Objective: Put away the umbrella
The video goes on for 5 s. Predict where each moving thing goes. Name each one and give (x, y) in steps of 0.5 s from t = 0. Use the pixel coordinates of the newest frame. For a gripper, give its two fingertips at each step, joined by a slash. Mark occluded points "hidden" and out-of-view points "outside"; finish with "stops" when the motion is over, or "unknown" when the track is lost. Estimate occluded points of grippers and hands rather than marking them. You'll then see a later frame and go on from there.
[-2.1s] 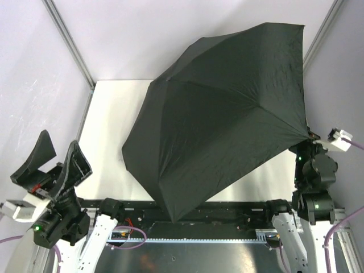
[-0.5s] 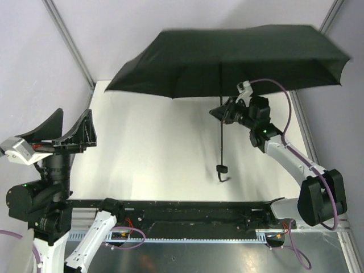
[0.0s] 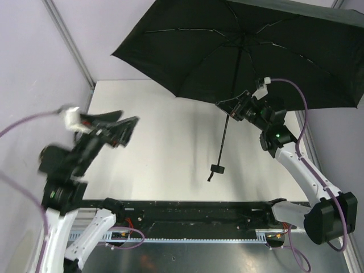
black folding umbrella: (242, 60) (228, 57) (225, 60) (213, 65) (201, 64) (188, 58) (185, 57) (163, 59) (160, 61) (178, 67) (175, 70)
robot's left gripper: (124, 110)/(139, 115) (198, 136)/(206, 140) (208, 140)/(212, 144) (200, 142)/(200, 142) (190, 139)/(190, 139) (180, 129)/(190, 136) (200, 137)/(200, 137) (184, 134)/(185, 134) (178, 131)/(180, 132) (185, 129)/(189, 132) (191, 135)/(191, 135)
robot's right gripper: (217, 103)/(217, 104) (202, 101)/(203, 101) (196, 103)/(196, 103) (190, 103)/(193, 103) (185, 88)/(194, 89) (182, 83)/(183, 83) (182, 83)/(181, 82) (171, 86)/(182, 87) (161, 80)/(161, 80) (174, 87)/(174, 87) (172, 85)/(173, 85)

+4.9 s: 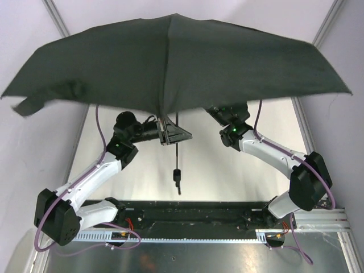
black folding umbrella: (175, 72) (174, 65) (177, 68) (180, 72) (182, 77) (189, 72) (206, 62) (215, 72) (219, 74) (226, 77) (213, 87)
robot's left gripper: (191, 135)/(192, 135) (190, 138)/(190, 138) (190, 138)/(190, 138) (184, 134)/(184, 134) (185, 139)/(186, 139) (189, 162)/(192, 166) (197, 163)/(197, 163) (207, 137)/(207, 137) (208, 138)/(208, 138) (212, 134)/(212, 134) (198, 129)/(206, 135)
robot's right gripper: (172, 85)/(172, 85) (176, 67)/(181, 68) (177, 42)/(181, 44) (177, 57)/(177, 57) (186, 75)/(186, 76) (194, 67)/(194, 68) (209, 52)/(210, 53) (200, 85)/(201, 86) (198, 90)/(200, 90) (206, 92)/(208, 93) (194, 104)/(196, 105)

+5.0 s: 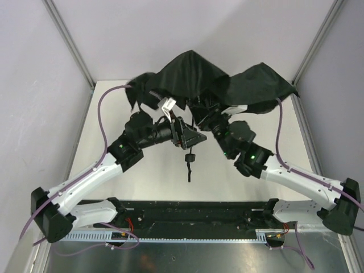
black folding umbrella: (212, 88) (214, 94) (209, 86) (199, 72) (190, 63) (198, 76) (198, 79) (202, 83) (202, 86) (201, 85) (212, 93)
robot's left gripper: (197, 130)/(206, 137) (193, 137)/(198, 140) (200, 134)/(200, 134) (204, 120)/(204, 120) (197, 115)/(197, 115) (200, 131)/(200, 131) (206, 137)/(206, 137) (207, 139)/(207, 139) (208, 145)/(208, 145) (210, 143)/(210, 143) (197, 160)/(196, 165)
robot's right gripper: (192, 106)/(194, 106) (192, 107)/(195, 108) (194, 111)/(214, 110) (196, 131)/(206, 134) (191, 118)/(193, 119) (230, 102)/(233, 105) (197, 100)/(201, 103) (197, 93)/(200, 95) (192, 97)/(194, 98) (190, 102)/(191, 102) (218, 90)/(220, 91)

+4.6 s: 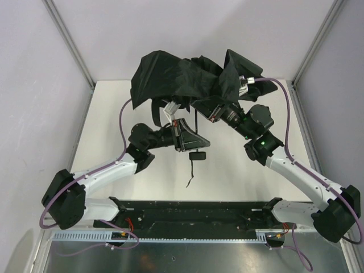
black folding umbrella: (201, 84) (216, 96) (230, 108) (239, 115) (240, 114) (241, 114) (246, 114) (252, 113) (247, 111) (230, 110) (217, 116)
robot's left gripper: (210, 143)/(210, 144) (192, 166)/(193, 169) (174, 132)/(179, 142) (190, 125)/(194, 136) (202, 136)/(205, 141) (180, 129)/(180, 129) (186, 127)/(193, 140) (197, 128)/(212, 137) (211, 125)/(211, 126) (160, 126)/(168, 148) (187, 110)/(200, 117)
robot's right gripper: (192, 101)/(192, 101) (229, 90)/(231, 90) (230, 117)/(233, 116) (217, 130)/(219, 128) (218, 131)/(220, 129) (224, 129)/(227, 128) (228, 127)/(231, 126) (225, 129)/(228, 128) (222, 126)/(224, 125) (216, 126)/(217, 124) (206, 132)/(207, 130)

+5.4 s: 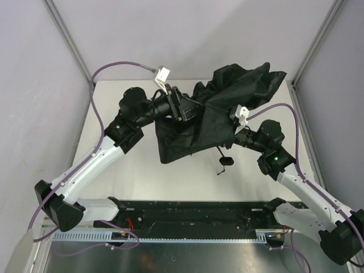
black folding umbrella: (217, 114) (213, 110) (212, 114) (212, 119) (216, 122) (235, 117) (250, 113) (247, 115) (243, 117) stops
robot's left gripper: (200, 103)/(207, 106) (199, 99)/(200, 101) (195, 106)/(195, 109) (193, 109)/(193, 113) (194, 108)/(193, 112) (174, 96)/(178, 107) (163, 114)/(173, 121) (193, 123)/(196, 124) (177, 126)/(178, 127) (163, 111)/(169, 121) (200, 101)/(212, 116)
robot's right gripper: (203, 133)/(204, 130) (209, 148)/(220, 132) (214, 143)/(219, 137) (207, 152)/(208, 146) (197, 156)/(197, 156) (212, 149)/(212, 149) (223, 137)/(223, 137) (223, 140)/(223, 140) (226, 142)/(226, 142) stops

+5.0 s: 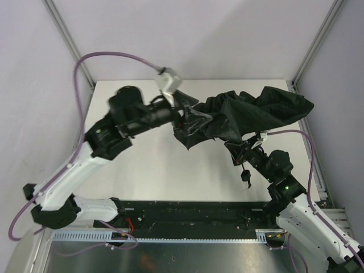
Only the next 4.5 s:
black folding umbrella: (243, 116) (243, 117) (240, 116) (243, 111) (239, 116) (233, 125) (227, 126) (232, 128) (235, 124) (239, 124)
robot's left gripper: (199, 101)/(211, 116) (212, 109)/(213, 111) (192, 117)/(192, 117) (196, 143)/(197, 146) (179, 140)/(179, 163) (172, 117)/(183, 126) (196, 122)/(196, 122) (193, 117)/(199, 128) (190, 107)/(202, 119) (208, 109)/(225, 120)
robot's right gripper: (226, 142)/(226, 142) (226, 142)/(226, 142) (223, 140)/(223, 140) (228, 135)/(228, 135) (226, 138)/(227, 138) (222, 143)/(222, 143) (219, 147)/(219, 147) (220, 148)/(220, 147) (223, 144)/(224, 143) (224, 145)/(224, 145)

